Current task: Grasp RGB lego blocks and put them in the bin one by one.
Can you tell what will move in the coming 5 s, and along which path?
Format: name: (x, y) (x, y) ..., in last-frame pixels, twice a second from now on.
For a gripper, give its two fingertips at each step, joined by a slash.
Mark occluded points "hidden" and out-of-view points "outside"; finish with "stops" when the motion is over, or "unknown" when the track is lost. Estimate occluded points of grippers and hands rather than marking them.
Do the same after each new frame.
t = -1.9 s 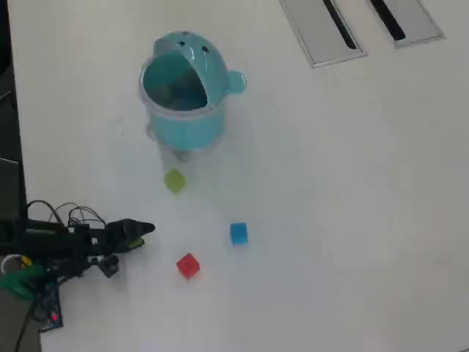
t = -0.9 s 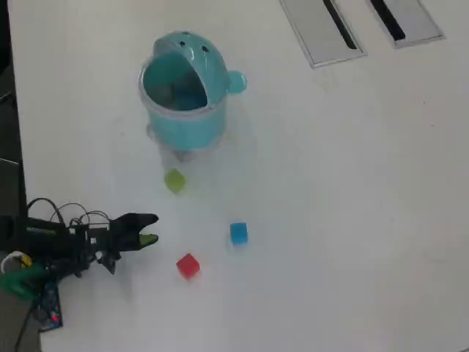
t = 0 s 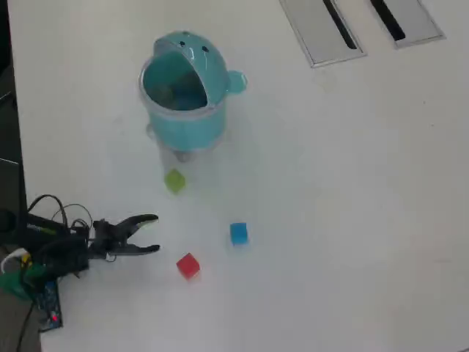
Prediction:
red block: (188, 265) (188, 265) (188, 265) (190, 268) (192, 271) (198, 273) (197, 231) (167, 180) (141, 134) (144, 104) (155, 79)
gripper: (160, 220)/(160, 240) (163, 233)/(162, 250) (169, 240)/(168, 256) (171, 248)/(173, 263) (192, 268)/(194, 283) (197, 269)/(198, 280) (198, 224)/(199, 236) (167, 176)/(172, 187) (139, 130)/(148, 140) (141, 102)/(152, 110) (151, 77)/(162, 83)

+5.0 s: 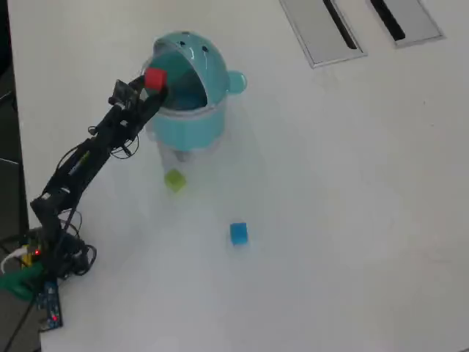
red block: (155, 79) (163, 94) (173, 113) hidden hidden hidden hidden hidden hidden hidden hidden
gripper: (151, 77)/(162, 83) (151, 77)/(165, 83) (143, 88)/(159, 94) (144, 111)/(157, 119) (143, 154)/(155, 167) (146, 158)/(158, 172) (149, 157)/(161, 170) (154, 160)/(165, 172) (168, 162)/(178, 174) (176, 171)/(185, 184) (182, 173)/(188, 183)

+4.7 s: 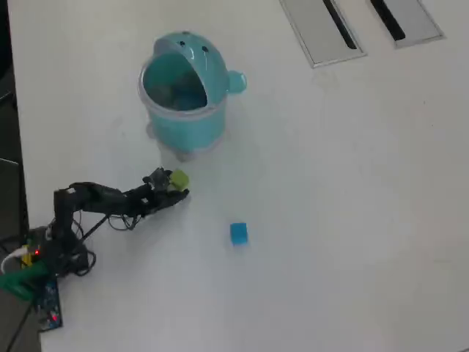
green block: (179, 180) (184, 178) (169, 156) (158, 129) (148, 101) (141, 84) hidden hidden hidden hidden hidden
gripper: (177, 173)/(186, 185) (184, 169)/(189, 178) (169, 145)/(176, 156) (137, 114)/(147, 123) (119, 82)/(131, 88) (144, 69)/(156, 74) (164, 74)/(176, 80) (162, 80)/(174, 87) (138, 91)/(151, 97) (143, 126)/(156, 138) (177, 179)/(183, 194)

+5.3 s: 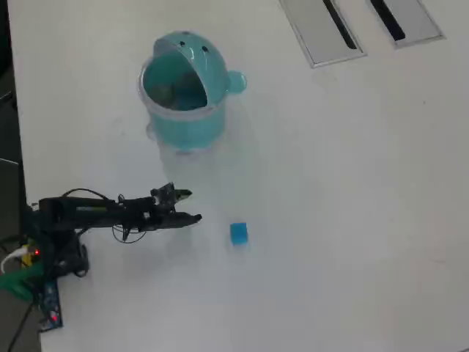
blue block: (239, 233) (239, 233) (239, 233) (240, 235) (239, 227) (210, 181) (174, 141) (157, 114) (145, 90) (165, 83) hidden
gripper: (196, 196)/(201, 211) (222, 215)/(225, 230) (237, 226)/(240, 242) (242, 227)/(245, 243) (249, 226)/(250, 237) (216, 171)/(221, 182) (173, 127)/(182, 137) (133, 101)/(144, 108) (144, 81)/(155, 88) (168, 75)/(178, 81) (165, 74)/(178, 81)

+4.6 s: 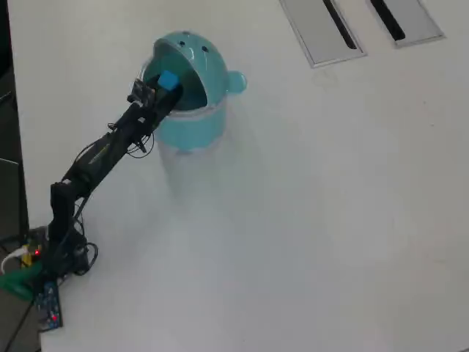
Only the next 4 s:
gripper: (169, 75)/(179, 81) (163, 76)/(176, 82) (151, 89)/(164, 96) (133, 105)/(147, 115) (135, 128)/(148, 143) (151, 159)/(161, 176) (152, 184)/(158, 198) (150, 198)/(154, 209) (159, 217)/(157, 225)

